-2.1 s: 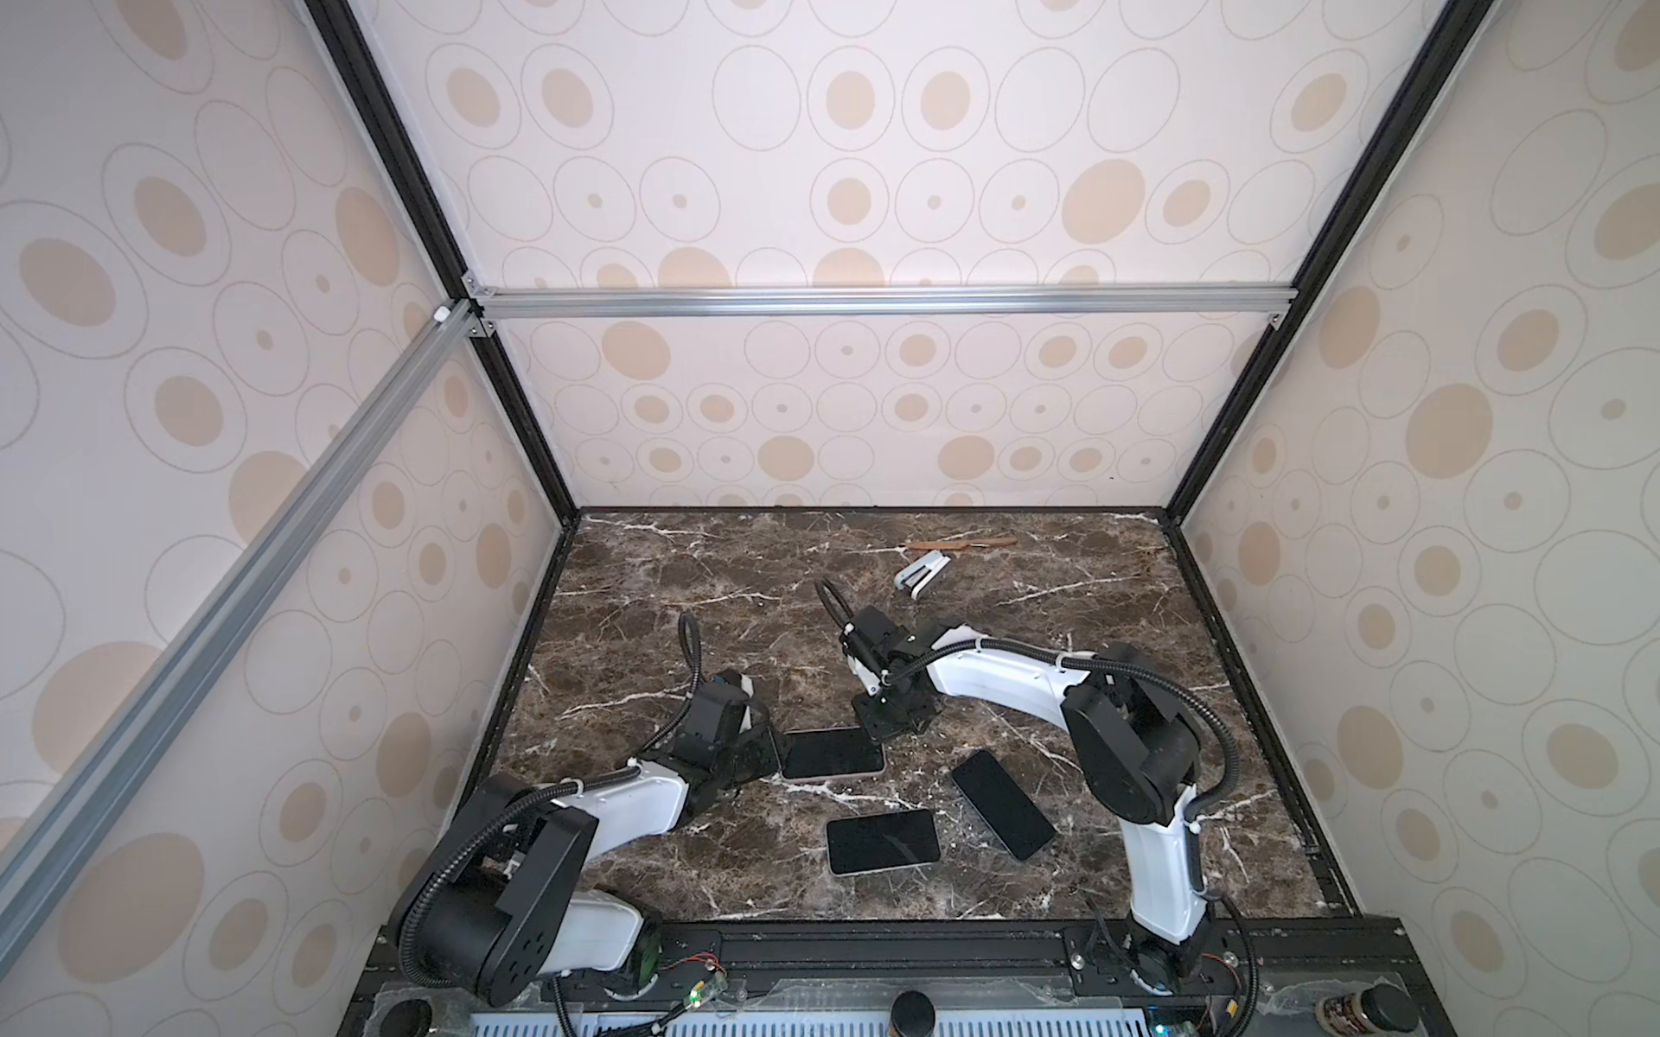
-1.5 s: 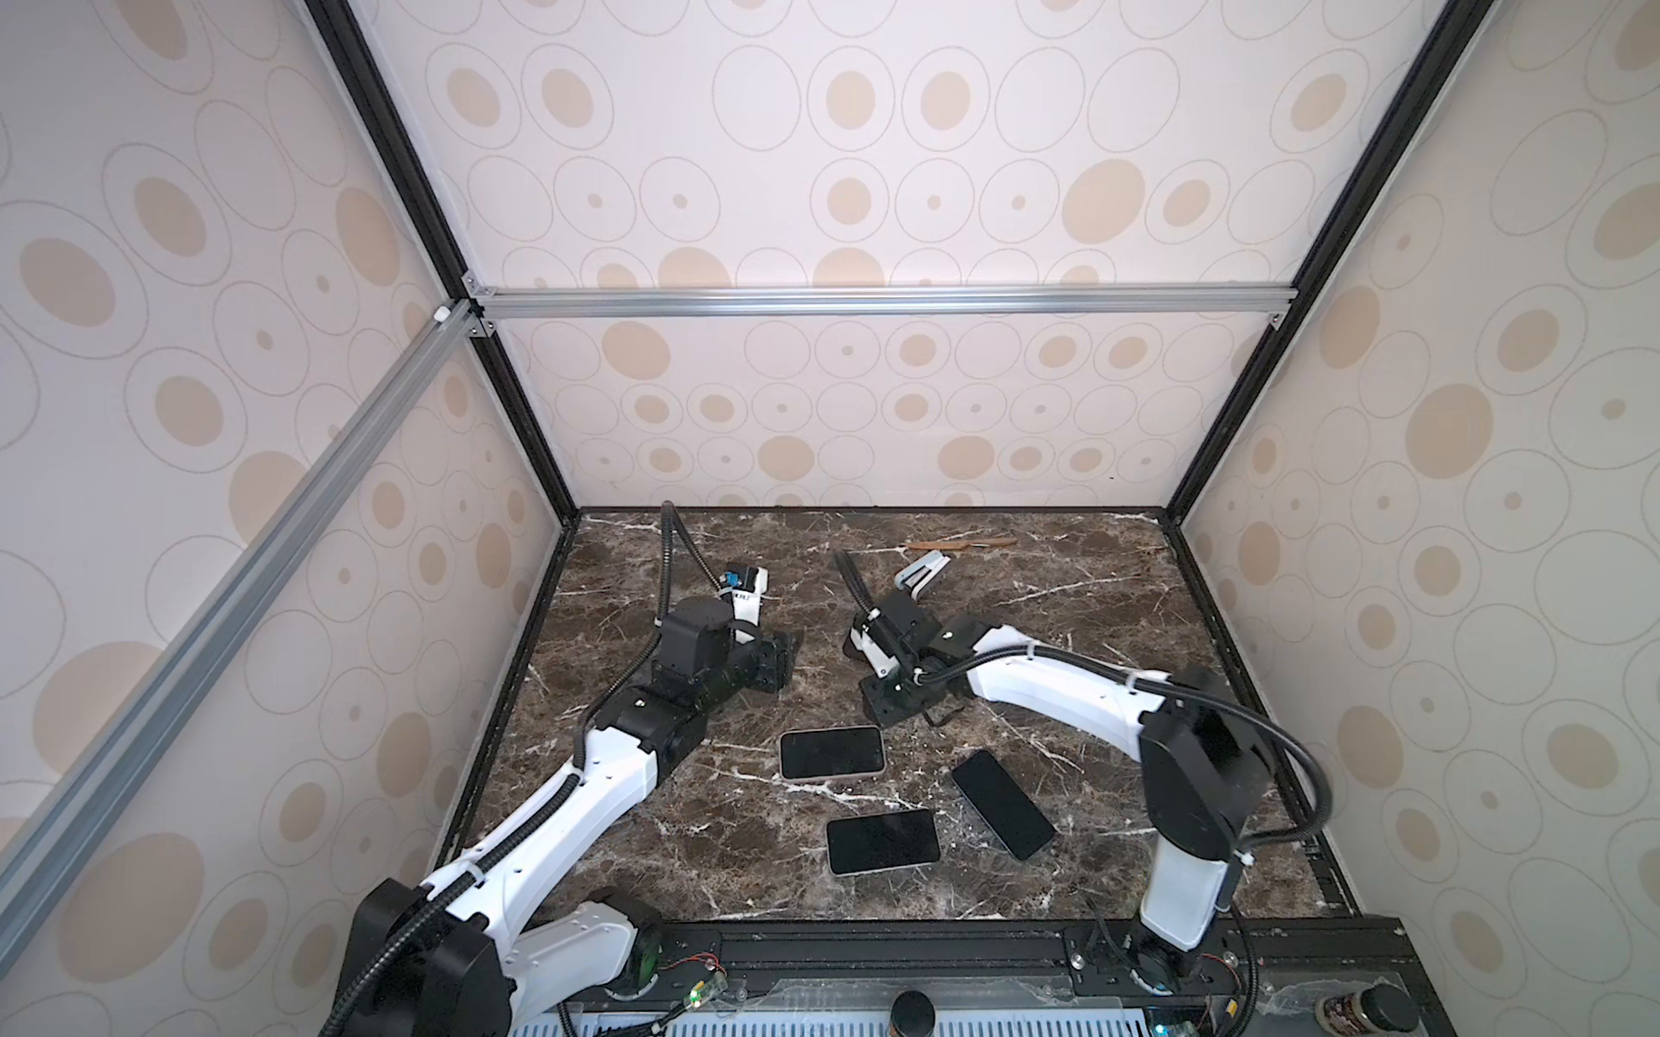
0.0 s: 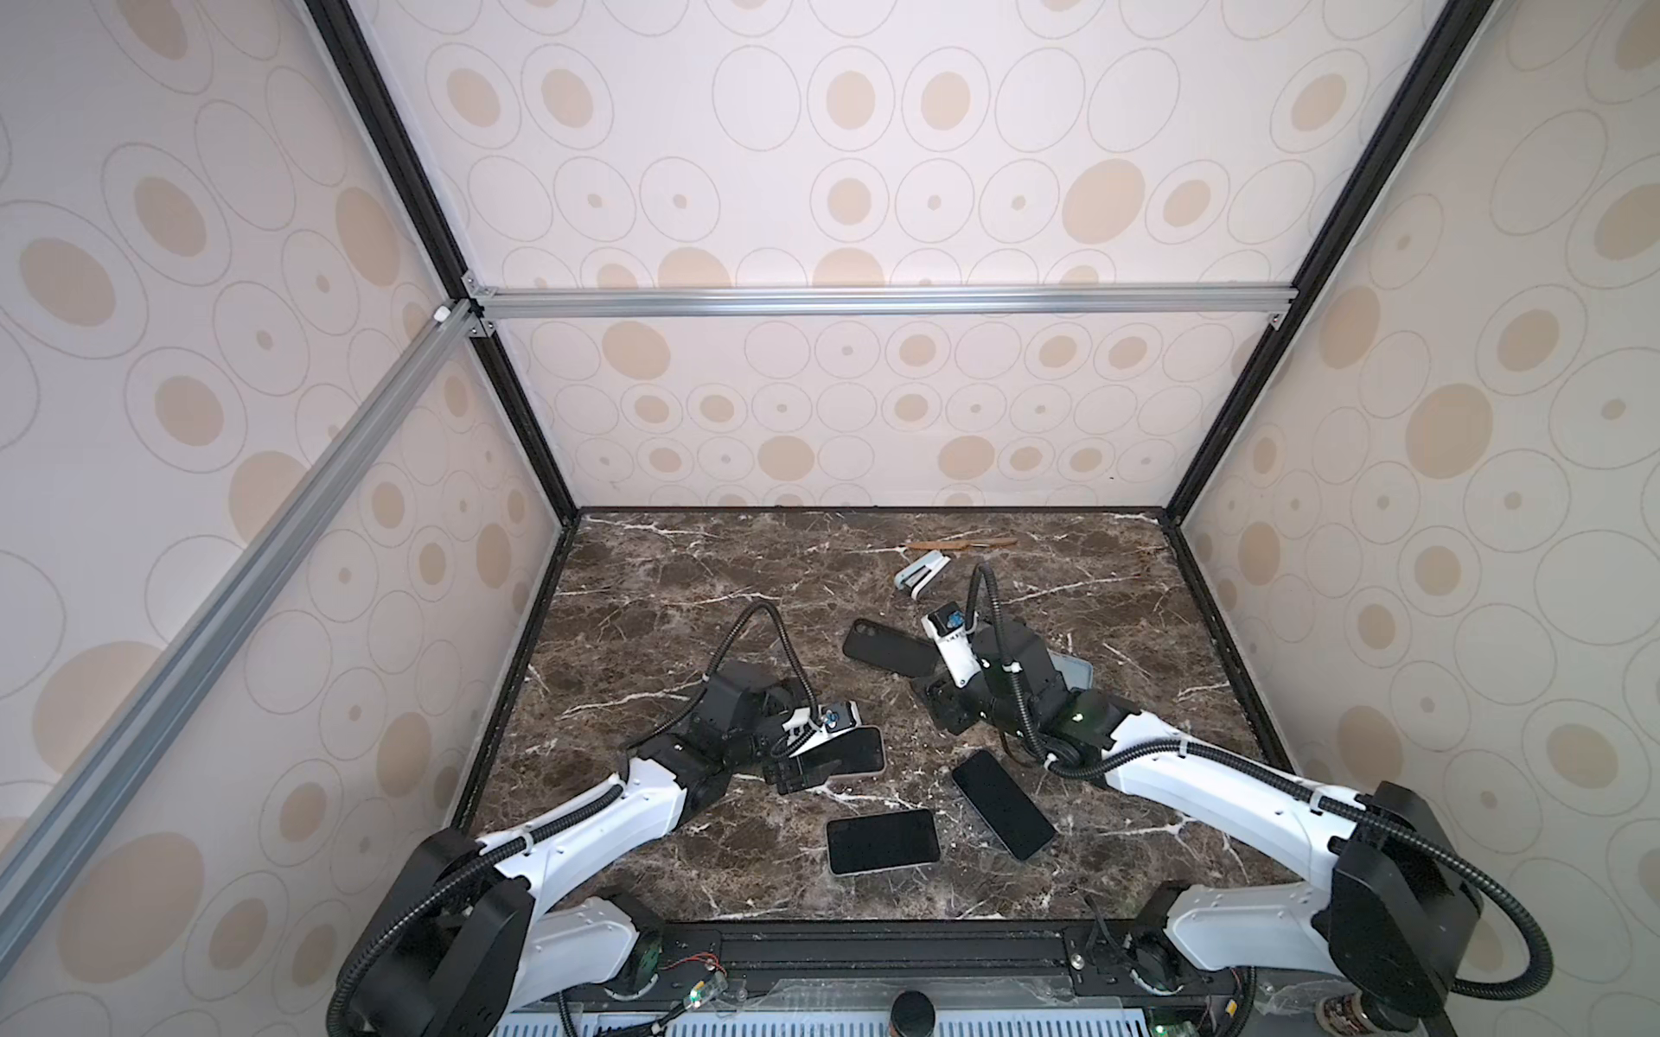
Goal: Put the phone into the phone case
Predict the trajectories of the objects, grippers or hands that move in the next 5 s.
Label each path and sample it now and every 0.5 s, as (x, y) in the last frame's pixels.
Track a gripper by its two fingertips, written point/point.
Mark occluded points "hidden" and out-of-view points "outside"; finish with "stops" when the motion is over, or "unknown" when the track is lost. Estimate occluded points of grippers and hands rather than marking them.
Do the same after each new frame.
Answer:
black phone with pale rim: (833, 752) (833, 752) (833, 752) (833, 752) (831, 750) (829, 747) (818, 738) (765, 703) (734, 639) (734, 612) (734, 605)
robot's left gripper: (824, 698)/(842, 760) (833, 721)/(847, 780) (837, 713)/(849, 777) (842, 718)/(853, 779) (838, 725)/(849, 775) (833, 724)/(847, 771) (826, 723)/(841, 765) (761, 685)/(790, 715) (720, 624)/(756, 641) (723, 593)/(759, 606) (718, 589)/(759, 604)

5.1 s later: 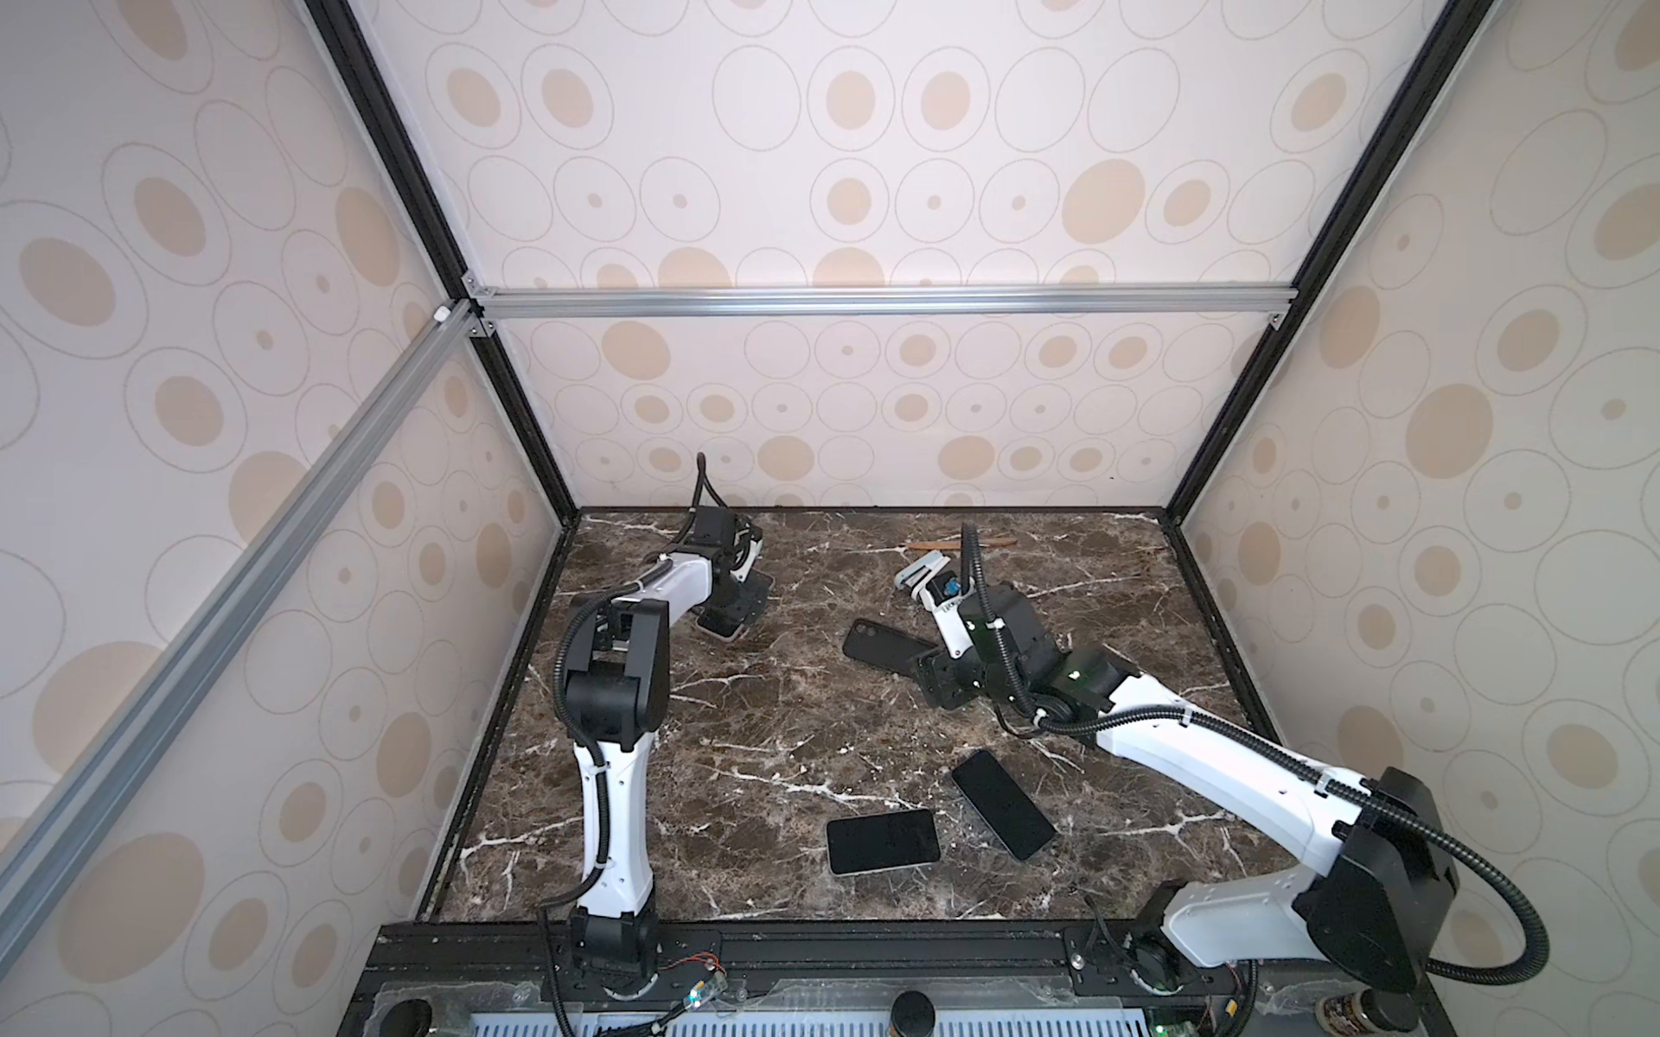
black phone with blue edge: (1004, 804) (1004, 804) (1004, 804) (1005, 804) (1006, 804) (999, 804) (996, 804) (998, 797) (986, 770) (971, 744) (960, 728)
robot's left gripper: (717, 591)/(757, 606) (726, 535)/(771, 555) (831, 633)/(862, 701) (844, 651)/(868, 724) (843, 655)/(866, 728) (842, 661)/(864, 733) (840, 661)/(864, 729) (842, 621)/(882, 672) (875, 622)/(918, 654) (910, 664)/(944, 680) (932, 678)/(940, 682)
robot's right gripper: (911, 664)/(951, 644) (941, 690)/(992, 671) (994, 788)/(1055, 778) (987, 812)/(1047, 805) (988, 823)/(1042, 817) (978, 830)/(1029, 819) (977, 829)/(1023, 819) (984, 828)/(1029, 818) (980, 804)/(1023, 792) (944, 752)/(983, 731) (932, 743)/(970, 719)

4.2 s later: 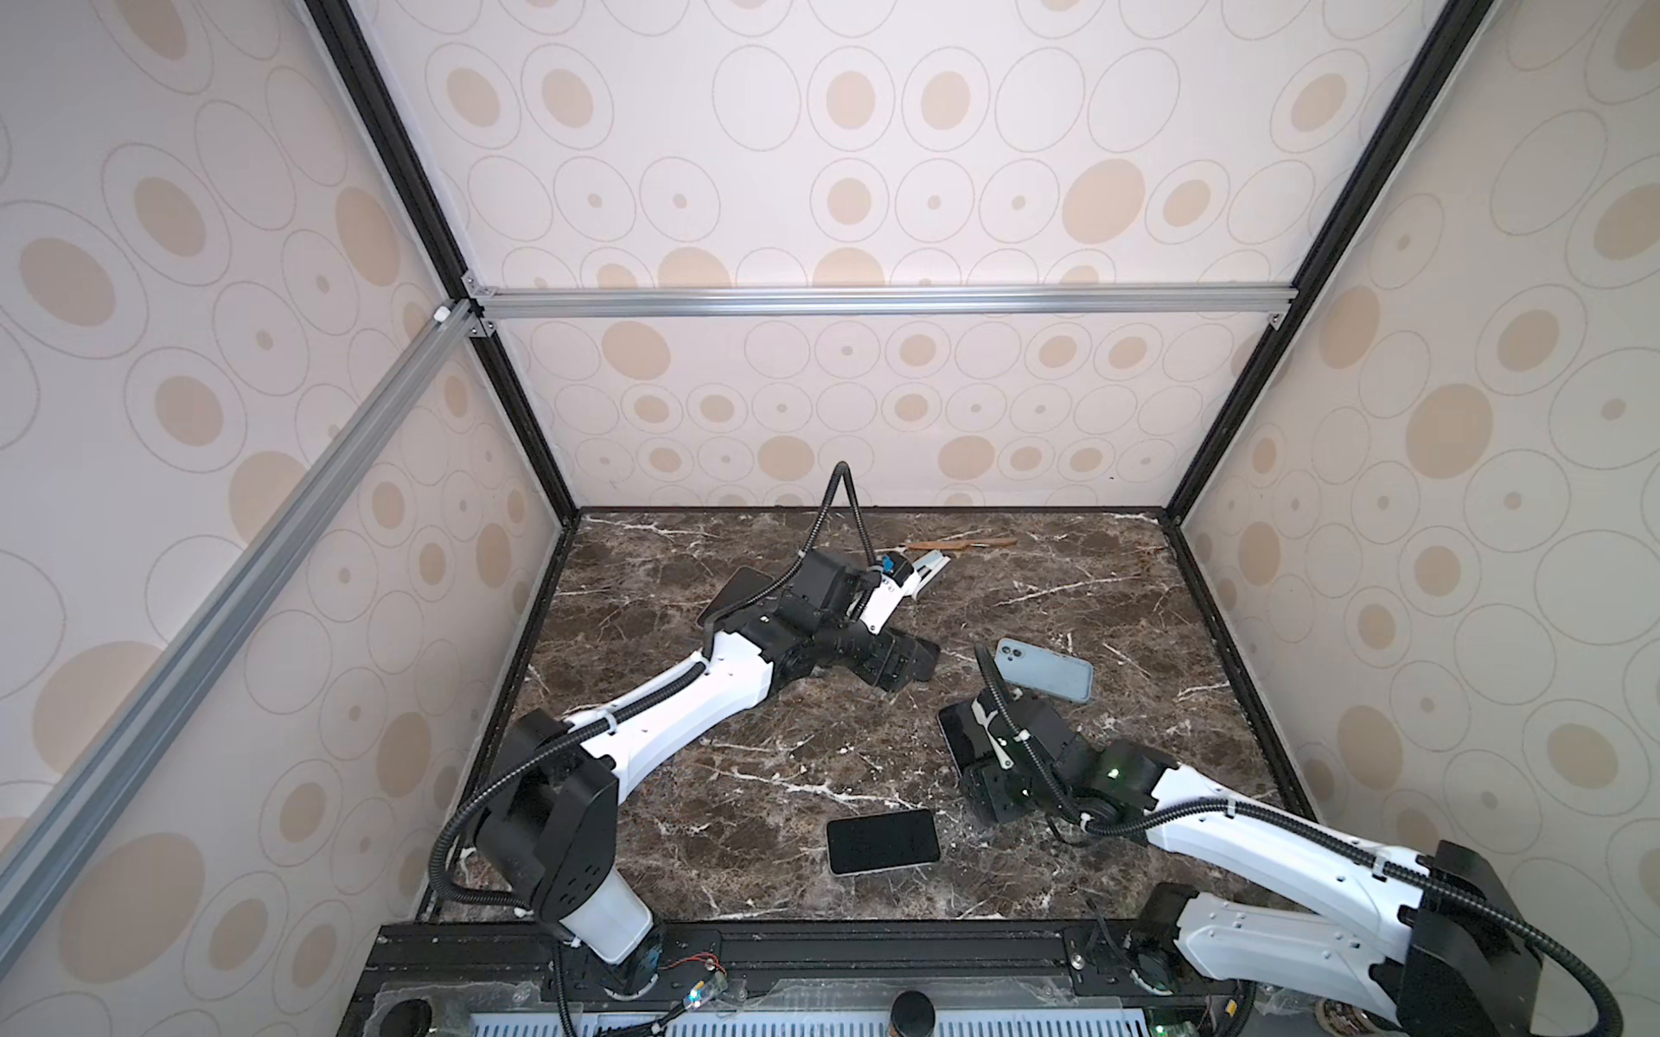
black phone with blue edge: (978, 754) (967, 738) (956, 721) (937, 694) (880, 629) (831, 586) (824, 588) (826, 598) stops
robot's left gripper: (893, 637)/(932, 661) (920, 671)/(946, 682) (935, 679)/(939, 681) (930, 665)/(932, 666) (836, 592)/(838, 594) (773, 585)/(774, 588) (770, 592)/(770, 595) (772, 596)/(772, 599) stops
robot's right gripper: (967, 785)/(1009, 769) (935, 744)/(973, 722) (933, 743)/(970, 719) (917, 722)/(970, 686) (926, 616)/(961, 586) (897, 586)/(910, 551) (878, 595)/(876, 568) (868, 611)/(863, 580) (863, 622)/(856, 589) (863, 636)/(852, 591) (855, 610)/(855, 606)

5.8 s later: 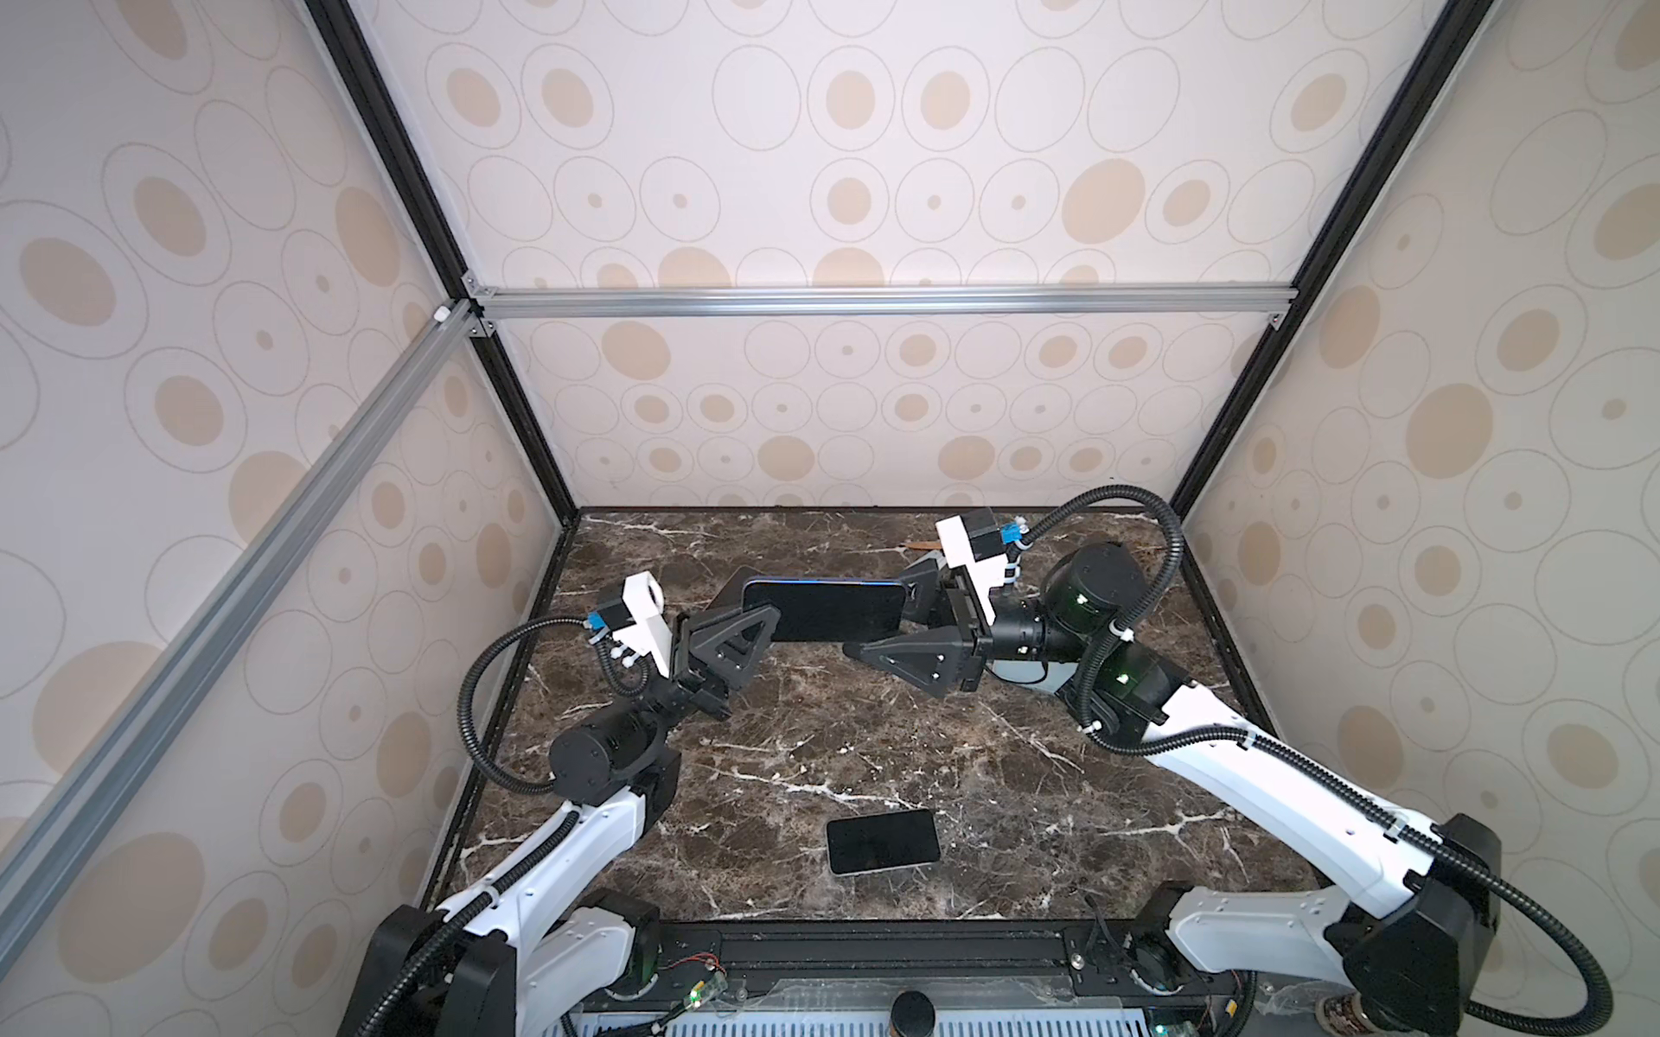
black phone with blue edge: (822, 612) (814, 607) (826, 622) (838, 637) (847, 657) (853, 664) (857, 666) (858, 665) (857, 661) (867, 652) (889, 631)
black phone case: (892, 648) (892, 648) hidden hidden hidden (892, 648) (892, 648) (892, 648) (892, 648) (883, 664) (860, 705)
robot's left gripper: (770, 607)/(770, 610) (761, 604)/(761, 607) (765, 602)/(765, 604) (741, 561)/(749, 606) (662, 541)/(697, 581) (740, 524)/(778, 523) (807, 568)/(853, 568) (819, 586)/(859, 588) (831, 619)/(859, 624) (848, 629)/(854, 630) (822, 676)/(823, 676)
robot's right gripper: (864, 652)/(857, 601) (858, 640)/(852, 605) (857, 616)/(856, 612) (881, 629)/(881, 626) (891, 656)/(889, 652) (890, 661)/(889, 657) (901, 668)/(900, 664) (900, 663)/(899, 659) (900, 661)/(899, 658) (905, 661)/(905, 657) (922, 643)/(923, 639)

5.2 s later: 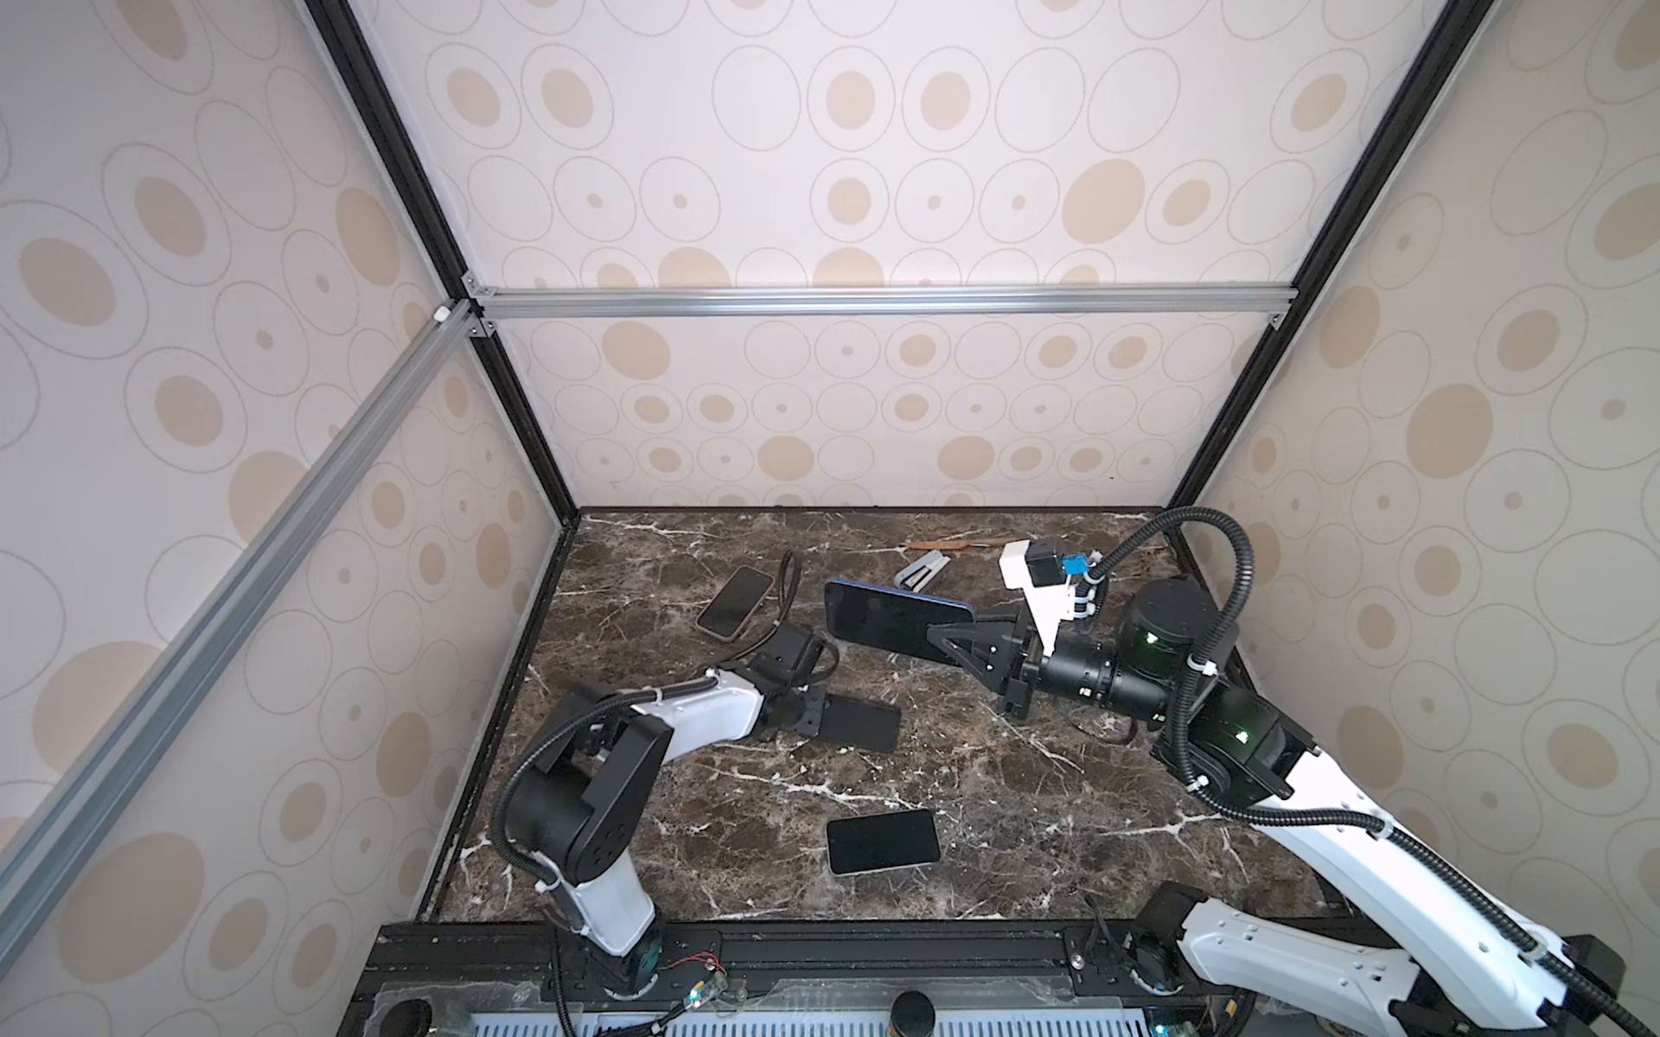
black phone with blue edge: (897, 622) (906, 654) (890, 708) (858, 705) (849, 721) (856, 721) (859, 723) (859, 723) (861, 726) stops
robot's right gripper: (931, 629)/(932, 626) (950, 650)/(952, 649) (901, 704)/(903, 704) (868, 703)/(870, 704) (874, 715)/(876, 716) (880, 718)/(881, 720) (878, 721)/(879, 722) (876, 722)/(878, 723) (876, 722)/(881, 725) (888, 735)/(903, 740) (901, 735)/(921, 739)

